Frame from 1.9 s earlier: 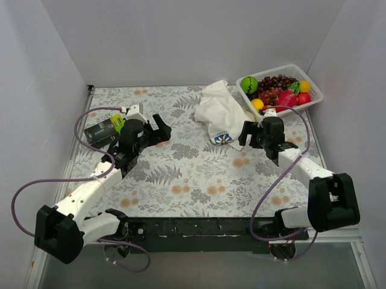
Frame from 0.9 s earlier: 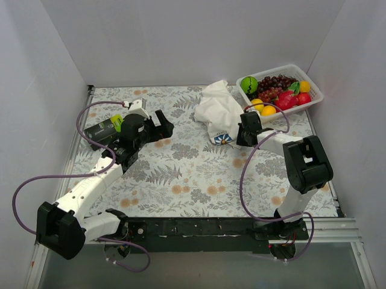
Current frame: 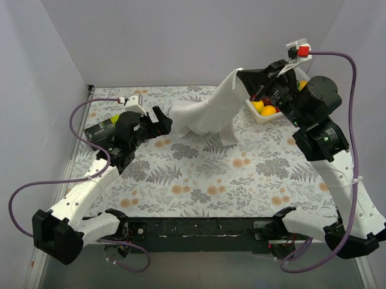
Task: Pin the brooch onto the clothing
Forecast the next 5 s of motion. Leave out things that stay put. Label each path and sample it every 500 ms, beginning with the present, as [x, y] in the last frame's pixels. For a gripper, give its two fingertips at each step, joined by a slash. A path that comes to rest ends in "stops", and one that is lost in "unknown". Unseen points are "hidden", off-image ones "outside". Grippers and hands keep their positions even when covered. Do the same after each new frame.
white T-shirt with daisy print: [210, 113] [228, 138] [219, 174] [212, 176] [212, 176] [228, 160] [245, 144] [228, 152] stops
robot's left gripper: [152, 123]/[171, 119] [154, 123]/[173, 120] [145, 123]/[165, 116] [154, 121]/[173, 118] [160, 124]/[178, 121] [160, 125]/[178, 122] [158, 125]/[176, 122] [155, 128]/[174, 123] [163, 159]/[178, 153] [161, 194]/[176, 184] [162, 199]/[175, 188]
robot's right gripper: [238, 71]/[238, 71] [252, 66]/[252, 66] [176, 149]/[177, 146] [206, 131]/[223, 121] [246, 165]/[263, 168] [251, 170]/[251, 170] [258, 91]/[258, 91] [181, 160]/[189, 151] [211, 130]/[227, 125] [241, 137]/[255, 139] [242, 131]/[254, 132]

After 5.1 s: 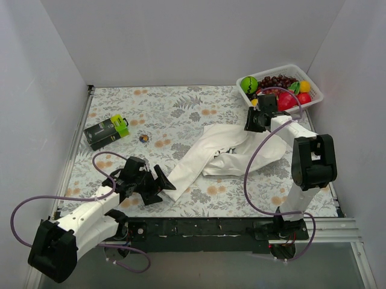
white T-shirt with daisy print: [228, 154] [228, 154] [228, 154] [228, 154] [228, 154] [228, 152] [229, 136] [219, 120] [212, 116] [212, 116] [208, 79]
robot's left gripper: [163, 199]/[175, 188] [165, 200]/[177, 190] [169, 200]/[180, 190] [171, 198]/[180, 189] [171, 198]/[179, 191] [175, 195]/[176, 194] [176, 138]/[177, 137] [152, 48]/[152, 48] [114, 52]/[115, 52] [165, 46]/[166, 46] [113, 46]/[114, 46]
robot's right gripper: [245, 129]/[250, 130] [244, 126]/[244, 126] [244, 124]/[247, 124] [245, 129]/[251, 130] [249, 131]/[249, 131] [246, 120]/[246, 120] [246, 92]/[246, 92] [308, 49]/[308, 49] [314, 53]/[314, 53] [268, 34]/[268, 34] [317, 37]/[317, 37]

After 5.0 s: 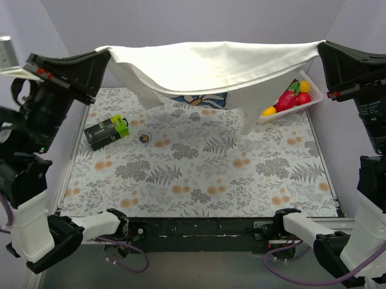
white T-shirt with daisy print: [208, 76] [201, 139] [206, 128] [189, 56] [185, 71] [186, 105] [187, 130] [187, 130] [184, 114] [182, 98] [192, 121]
small round brooch: [144, 138] hidden [143, 136] [141, 121] [141, 118] hidden hidden hidden hidden hidden hidden
robot's left gripper: [109, 47]/[110, 47] [116, 51]/[118, 52] [143, 41]/[144, 41] [85, 0]/outside [107, 52]/[107, 51] [131, 115]/[132, 115] [139, 150]/[139, 149] [136, 142]/[136, 142] [108, 70]/[109, 70] [97, 29]/[97, 29] [102, 46]/[102, 47]
robot's right gripper: [320, 38]/[320, 38] [307, 40]/[307, 40] [262, 32]/[262, 32] outside [263, 57]/[263, 57] [257, 117]/[257, 117] [254, 164]/[254, 164] [253, 166]/[253, 166] [258, 117]/[258, 117] [283, 66]/[283, 66] [309, 68]/[309, 68]

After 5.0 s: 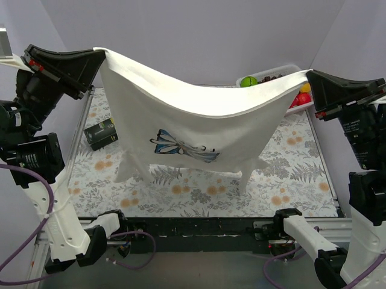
white T-shirt with daisy print: [193, 123] [193, 123] [204, 45] [209, 98] [204, 126] [202, 135] [202, 140] [202, 145] [200, 151] [200, 155] [200, 155]
robot's left gripper: [102, 47]/[103, 47] [116, 37]/[116, 37] outside [129, 88]/[129, 87] [141, 135]/[141, 135] [148, 159]/[148, 158] [153, 162]/[153, 162] [144, 175]/[145, 174] [139, 193]/[143, 189] [126, 182]/[142, 167] [134, 154]/[150, 141]
robot's right gripper: [309, 68]/[309, 68] [285, 44]/[285, 44] outside [274, 101]/[274, 101] [264, 153]/[264, 153] [260, 179]/[260, 179] [258, 185]/[258, 185] [257, 194]/[257, 194] [259, 197]/[259, 197] [249, 186]/[264, 188] [236, 172]/[251, 173]

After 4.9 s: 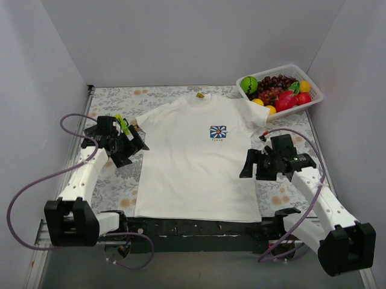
small round brooch: [136, 128] [136, 128] hidden hidden hidden hidden [136, 129] [136, 129] [136, 130] [136, 131] [136, 139]
robot's left gripper: [132, 161]/[148, 148] [146, 124]/[161, 114] [159, 140]/[175, 134] [156, 150]/[172, 142] [155, 153]/[171, 146] [151, 149]/[168, 142] [140, 116]/[150, 111] [133, 124]/[139, 122] [132, 128]/[137, 126] [132, 129]/[137, 127] [132, 136]/[137, 135]
robot's right gripper: [239, 176]/[255, 178] [225, 154]/[239, 153] [225, 159]/[240, 158] [227, 160]/[242, 158] [230, 162]/[245, 160] [227, 151]/[243, 149] [219, 150]/[235, 147] [219, 153]/[234, 151] stops

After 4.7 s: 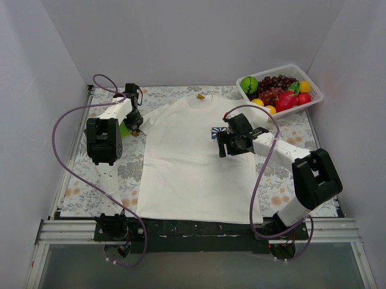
small round brooch: [135, 132] [136, 145] [136, 157] [136, 162] stops
robot's left gripper: [132, 130]/[137, 128] [132, 144]/[137, 142] [132, 156]/[138, 154] [127, 148]/[138, 143] [123, 149]/[129, 143] [126, 160]/[126, 159] [130, 166]/[130, 165] stops
robot's right gripper: [220, 155]/[235, 152] [220, 156]/[236, 152] [217, 159]/[232, 156] [199, 155]/[215, 150] [164, 151]/[176, 145] [142, 153]/[150, 148] [136, 157]/[141, 154] [136, 159]/[141, 156] [136, 162]/[140, 160] stops

